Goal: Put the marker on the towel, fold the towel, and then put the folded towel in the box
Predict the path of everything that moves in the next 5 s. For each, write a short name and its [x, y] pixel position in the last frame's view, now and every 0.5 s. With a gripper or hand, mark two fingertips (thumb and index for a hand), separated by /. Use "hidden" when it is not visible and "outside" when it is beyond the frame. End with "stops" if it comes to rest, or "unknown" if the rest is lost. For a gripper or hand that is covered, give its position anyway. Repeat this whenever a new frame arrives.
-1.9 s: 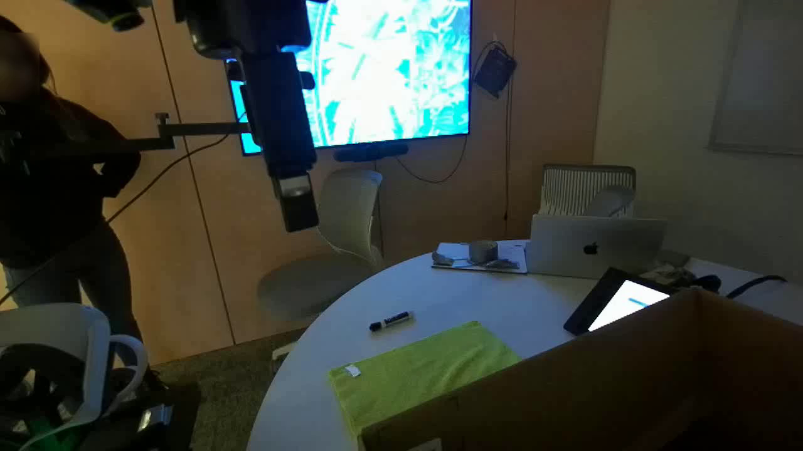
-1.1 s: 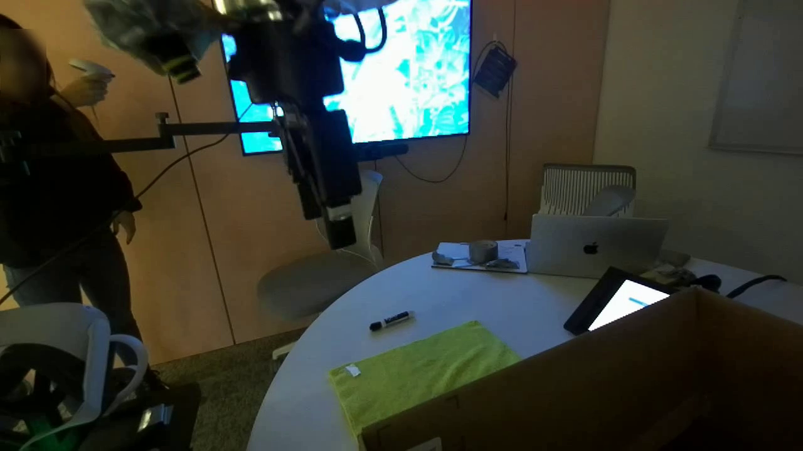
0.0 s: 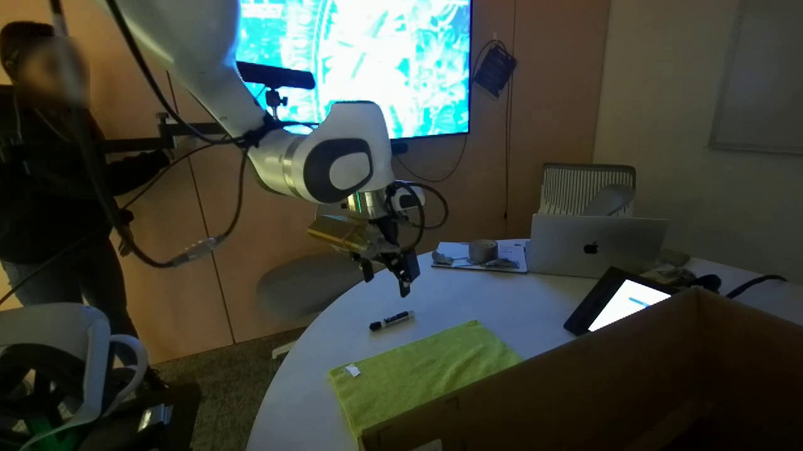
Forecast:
human hand on the left: [167, 152]/[173, 159] [186, 153]/[195, 160] [183, 157]/[192, 165] [180, 162]/[187, 170] [186, 163]/[194, 171] [186, 165]/[192, 174] [183, 168]/[190, 177] [181, 169]/[189, 178] [179, 166]/[187, 174] [163, 154]/[171, 161] [145, 143]/[154, 149]
gripper: [406, 294]/[372, 281] [417, 294]/[389, 281] [397, 305]/[374, 293] [384, 304]/[362, 294] [393, 319]/[370, 309] [401, 323]/[378, 313] [400, 324]/[378, 314] [399, 330]/[381, 317] [390, 324]/[385, 320] [390, 324]/[385, 320] [398, 308]/[393, 305]

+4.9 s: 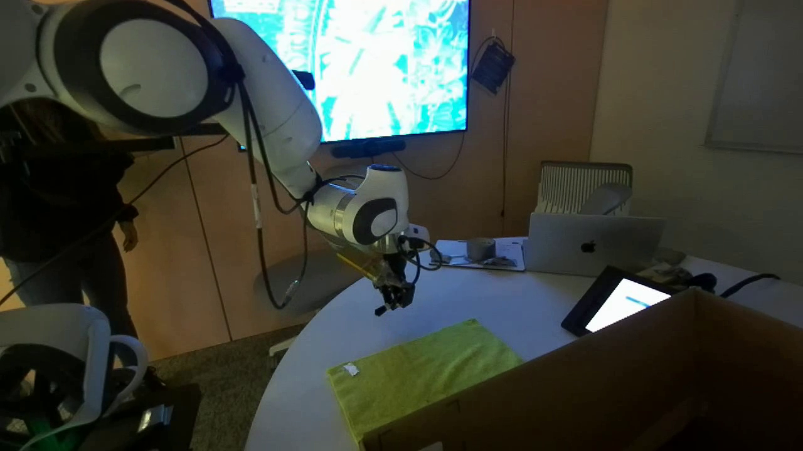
black and white marker: [395, 303] [408, 330] [422, 357] [430, 385] [434, 398] [434, 396] [435, 394] [435, 393] [435, 393] hidden hidden
human hand on the left: [146, 142]/[154, 148] [144, 152]/[154, 160] [143, 163]/[154, 172] [142, 170]/[153, 179] [141, 172]/[152, 182] [136, 163]/[149, 171] [123, 152]/[137, 161] [101, 158]/[114, 169] [85, 172]/[100, 182] [78, 181]/[93, 191] [74, 188]/[89, 198]
gripper: [397, 310]/[392, 307] [406, 321]/[401, 317] [426, 364]/[420, 359] [442, 400]/[436, 395] [441, 410]/[435, 405] [445, 411]/[433, 399] [457, 399]/[431, 375] [458, 401]/[434, 373] [428, 441]/[411, 400] outside/[408, 425] outside/[408, 444]

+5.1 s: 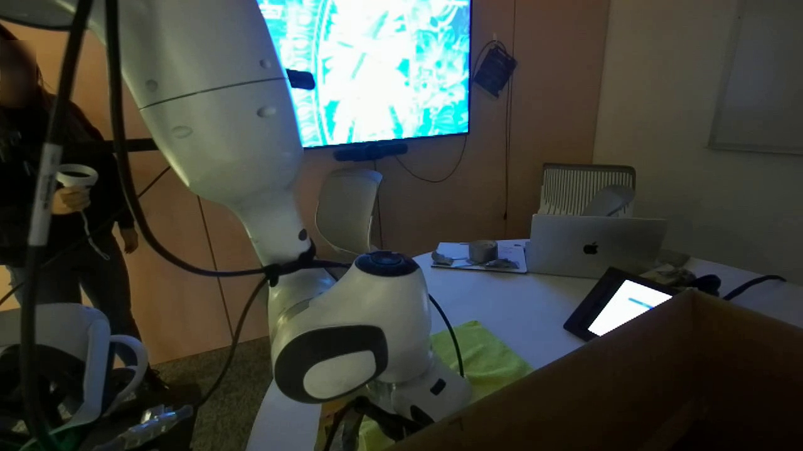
yellow-green towel: [429, 387] [429, 387] [429, 387] [429, 387] [429, 384] [428, 379] [426, 374] [423, 369] [413, 364] [403, 359] [395, 356]
human hand on the left: [74, 189]/[89, 199] [77, 195]/[93, 204] [77, 195]/[93, 203] [84, 196]/[102, 204] [88, 188]/[107, 195] outside outside outside outside outside [139, 155]/[153, 164]
gripper: outside/[408, 445] outside/[402, 445] outside outside/[390, 449] [382, 427]/[380, 421] [387, 400]/[386, 397] [380, 372]/[379, 369] [354, 338]/[352, 335] [324, 335]/[322, 333] [326, 356]/[320, 351] [346, 353]/[322, 334]

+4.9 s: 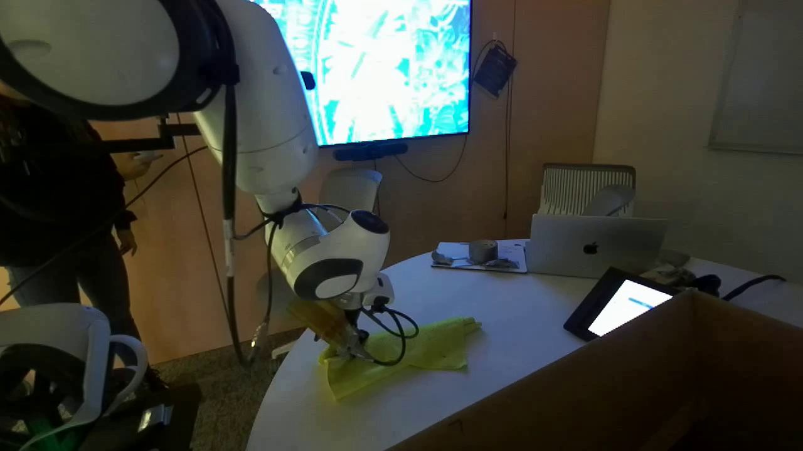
yellow-green towel: [395, 356] [395, 355] [394, 355] [394, 355] [394, 355] [394, 355] [395, 353] [399, 349] [415, 337] [444, 320] [516, 292]
human hand on the left: [136, 155]/[151, 164] [147, 156]/[160, 163] [158, 157]/[169, 163] [166, 164]/[177, 171] [171, 171]/[183, 179] [167, 177]/[180, 185] [158, 168]/[170, 176] [153, 146]/[165, 154] [143, 127]/[157, 135] [131, 109]/[146, 119] [113, 96]/[128, 107]
gripper: [340, 355]/[321, 340] [359, 338]/[328, 317] [376, 327]/[345, 307] [404, 339]/[376, 320] [408, 349]/[384, 329] [411, 360]/[388, 339] [409, 358]/[396, 346] [407, 353]/[405, 351] [421, 327]/[418, 325] [455, 314]/[451, 313] [529, 286]/[524, 287]

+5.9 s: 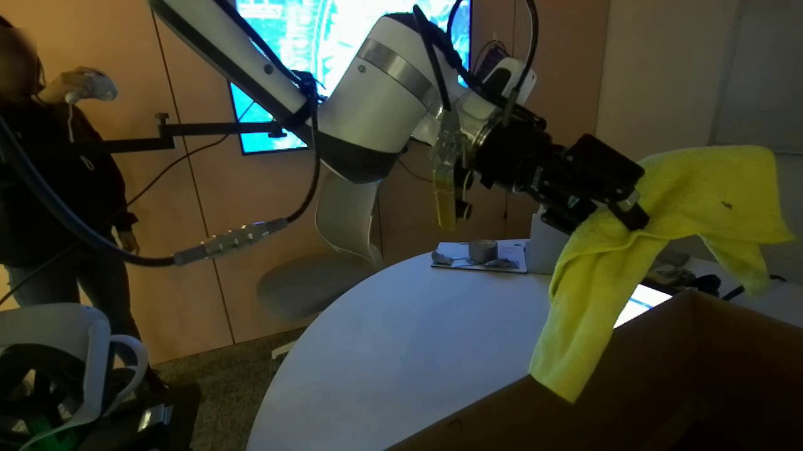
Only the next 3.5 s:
yellow-green towel: [642, 244] [713, 356] [788, 428] hidden hidden hidden hidden hidden
human hand on the left: [82, 73]/[97, 86] [60, 101]/[77, 115] [56, 130]/[76, 141] [50, 126]/[69, 138] [50, 85]/[67, 100] [47, 45]/[61, 64] [22, 14]/[32, 30] outside
gripper: [656, 232]/[651, 236] [771, 378]/[761, 380] outside outside outside [710, 444]/[629, 407] [611, 230]/[560, 246] [495, 152]/[456, 162]

